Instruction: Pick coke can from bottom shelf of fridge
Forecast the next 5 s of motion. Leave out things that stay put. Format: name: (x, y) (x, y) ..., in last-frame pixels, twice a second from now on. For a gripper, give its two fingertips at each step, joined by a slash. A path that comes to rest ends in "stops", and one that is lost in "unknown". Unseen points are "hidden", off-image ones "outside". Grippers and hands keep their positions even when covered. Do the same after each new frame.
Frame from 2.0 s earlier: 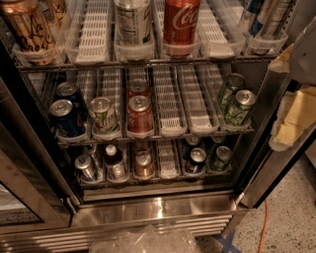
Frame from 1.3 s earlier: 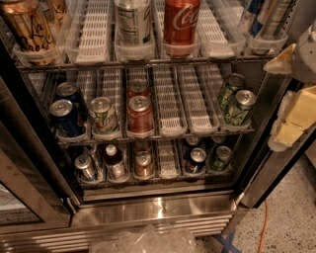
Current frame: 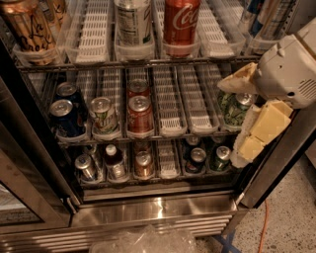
robot gripper with yellow fingers: (219, 85)/(236, 164) (212, 89)/(230, 169) (196, 105)/(211, 186) (185, 113)/(194, 194) (182, 109)/(179, 187) (180, 106)/(167, 181) (182, 106)/(164, 178) (181, 109)/(153, 174) (180, 109)/(147, 170) (179, 110)/(141, 165) (175, 106)/(134, 162)

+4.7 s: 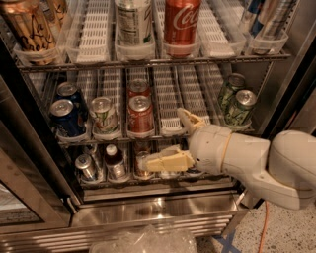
robot gripper with yellow fingers: (179, 110)/(139, 164) (173, 105)/(131, 161) (169, 105)/(123, 157) (160, 107)/(112, 154) (158, 108)/(108, 152) (158, 108)/(108, 149) (159, 108)/(107, 147) (159, 106)/(106, 143) (159, 105)/(105, 138) (154, 100)/(100, 131) (151, 98)/(103, 124)

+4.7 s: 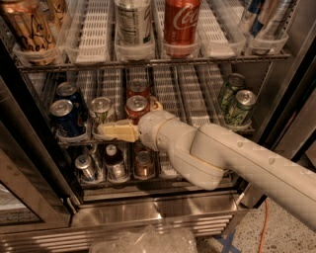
red coke can: (138, 114) (138, 114) (137, 114) (137, 113) (137, 113) (137, 111) (137, 110) (135, 111) (132, 112) (130, 115) (131, 121)
red coke can: (139, 96) (137, 96) (135, 96) (134, 96) (134, 95) (134, 96) (134, 96) (137, 98) (138, 100) (138, 103) (140, 107)
robot gripper with yellow fingers: (152, 98)/(98, 128) (151, 98)/(105, 122) (149, 98)/(113, 115) (148, 98)/(118, 110) (148, 98)/(118, 110) (149, 95)/(118, 107) (149, 94)/(119, 107) (145, 96)/(116, 109) (141, 97)/(114, 110) (139, 101)/(111, 115) (140, 106)/(112, 121)

